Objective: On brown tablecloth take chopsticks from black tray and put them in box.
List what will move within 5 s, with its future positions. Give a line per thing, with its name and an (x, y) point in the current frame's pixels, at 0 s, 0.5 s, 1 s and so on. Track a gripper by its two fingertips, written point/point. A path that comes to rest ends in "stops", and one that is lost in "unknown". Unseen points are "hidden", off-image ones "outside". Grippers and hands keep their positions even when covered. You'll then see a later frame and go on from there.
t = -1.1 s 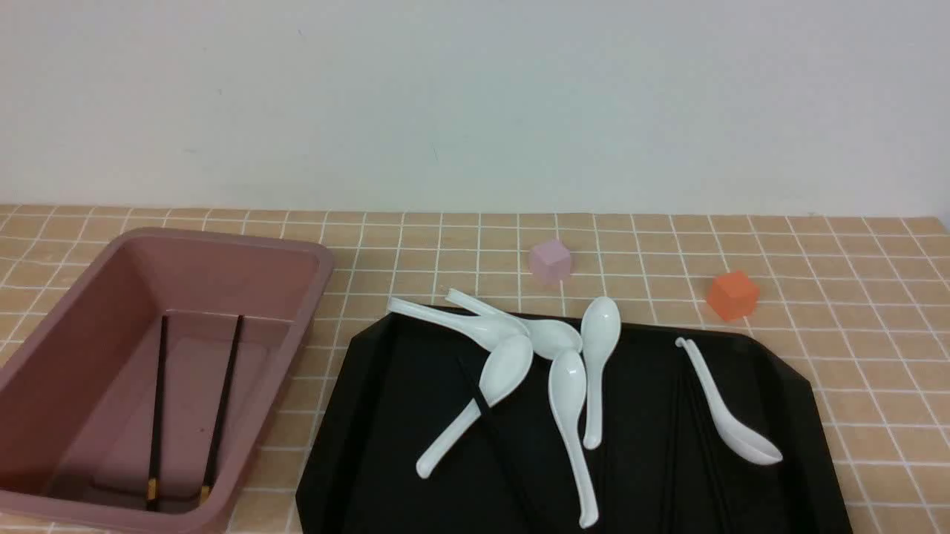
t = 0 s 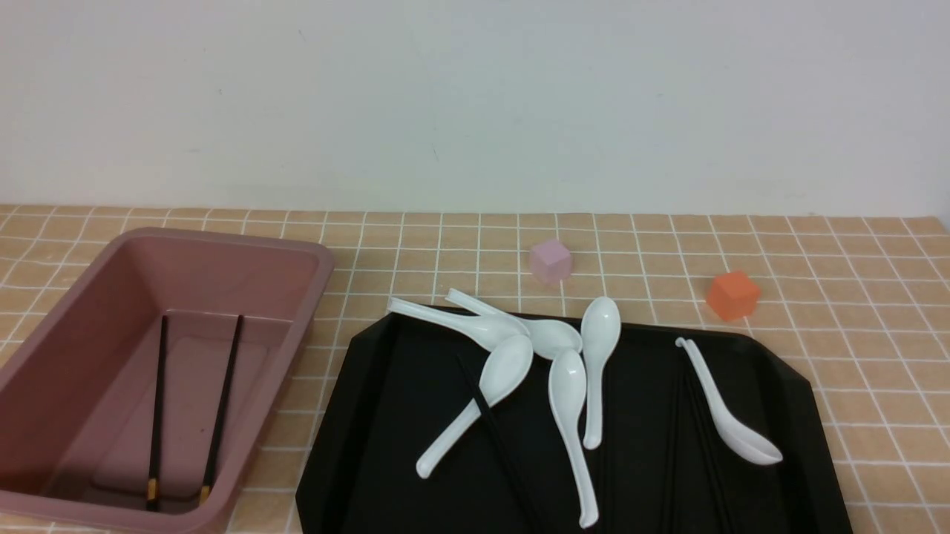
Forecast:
robot's left gripper: outside outside outside outside (290, 515)/(290, 515) (458, 507)/(469, 504) (487, 493)/(536, 474) (491, 506)/(531, 484) (509, 504)/(547, 481) (511, 484)/(551, 461) (491, 493)/(538, 461)

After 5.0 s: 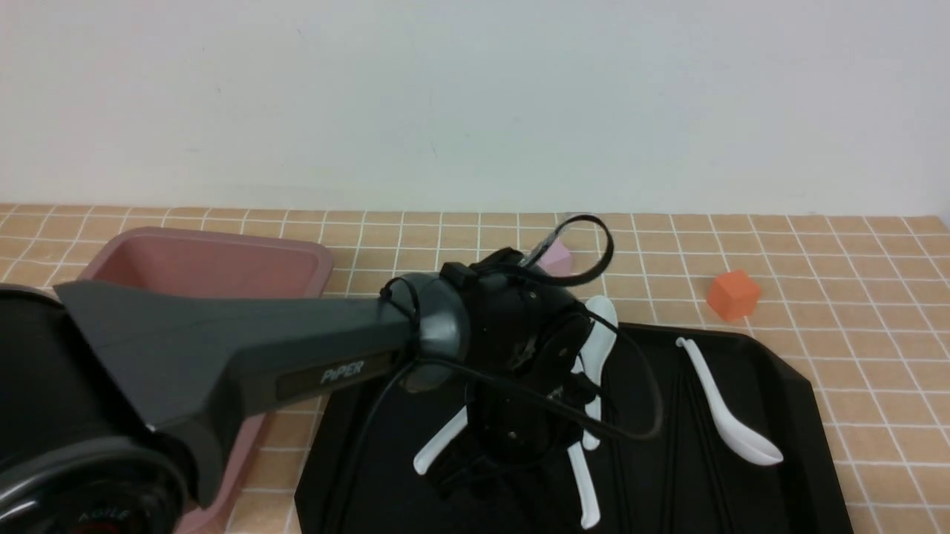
black chopstick with gold band: (502, 452) (443, 432) (297, 382) (177, 347) (166, 378) (154, 408) stops
black chopstick with gold band: (508, 452) (449, 432) (303, 382) (187, 347) (195, 376) (203, 405) stops
robot's left gripper: (491, 494)/(537, 462) (510, 487)/(520, 481) (437, 362)/(453, 359) (179, 299)/(194, 300) (163, 339)/(196, 345) (153, 295)/(153, 295) (78, 360)/(78, 360) (109, 480)/(110, 480) (119, 508)/(119, 508) outside outside

